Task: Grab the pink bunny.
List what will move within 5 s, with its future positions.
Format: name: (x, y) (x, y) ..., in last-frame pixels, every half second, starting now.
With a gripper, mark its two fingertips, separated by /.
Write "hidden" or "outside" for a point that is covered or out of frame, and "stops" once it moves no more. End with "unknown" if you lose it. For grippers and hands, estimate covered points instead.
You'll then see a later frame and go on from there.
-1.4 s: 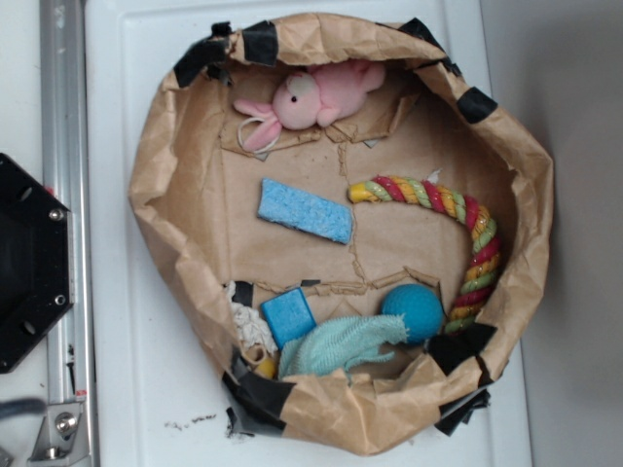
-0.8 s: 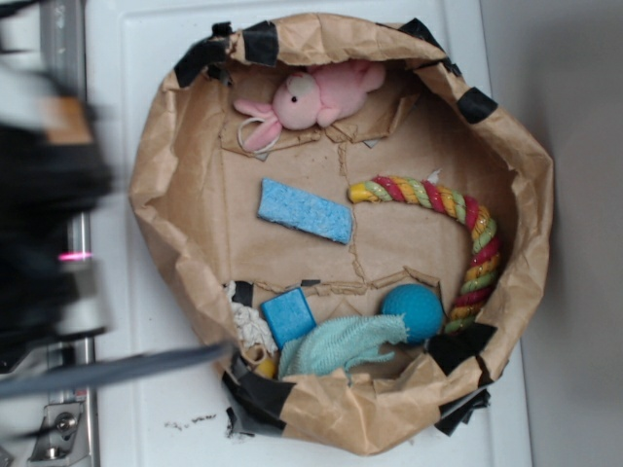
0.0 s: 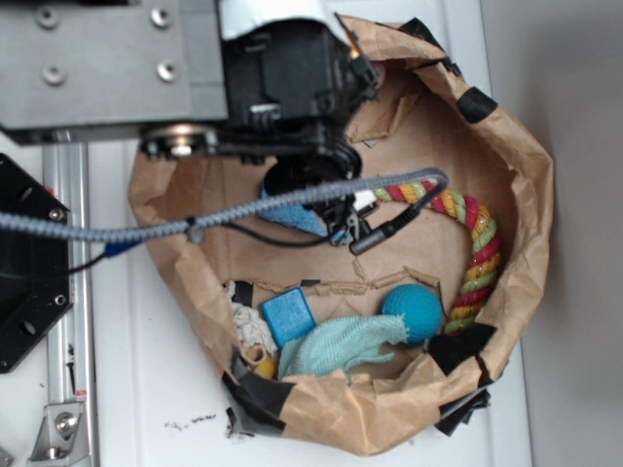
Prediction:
multicolored rope toy: (454, 248) (454, 248) (454, 248) (454, 248) (454, 248) (454, 248) (454, 248) (454, 248) (454, 248) (446, 252) (440, 257)
brown paper bag: (343, 232) (348, 232) (353, 233) (356, 233) (353, 233) (351, 233) (350, 230) (345, 233) (348, 230) stops
robot's right gripper: (303, 108)/(353, 204) (307, 110)/(356, 208) (291, 114)/(328, 194) (313, 82)/(356, 158) (320, 83)/(369, 160) (322, 84)/(368, 160) (308, 65)/(350, 145) (349, 129)/(392, 218) (333, 107)/(372, 188) (304, 44)/(345, 121) (347, 96)/(372, 169)

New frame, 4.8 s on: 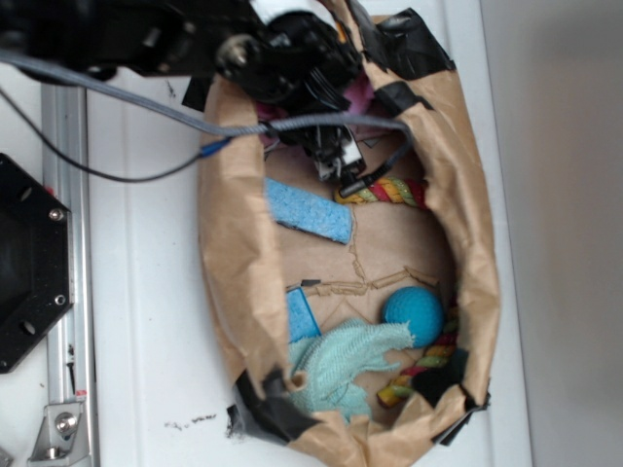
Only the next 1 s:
pink plush bunny: (311, 99) (336, 112) (325, 166)
light blue sponge: (305, 211) (307, 215) (305, 230)
robot's right gripper: (324, 74)/(356, 148) (373, 114)/(389, 175) (353, 150)/(359, 213)

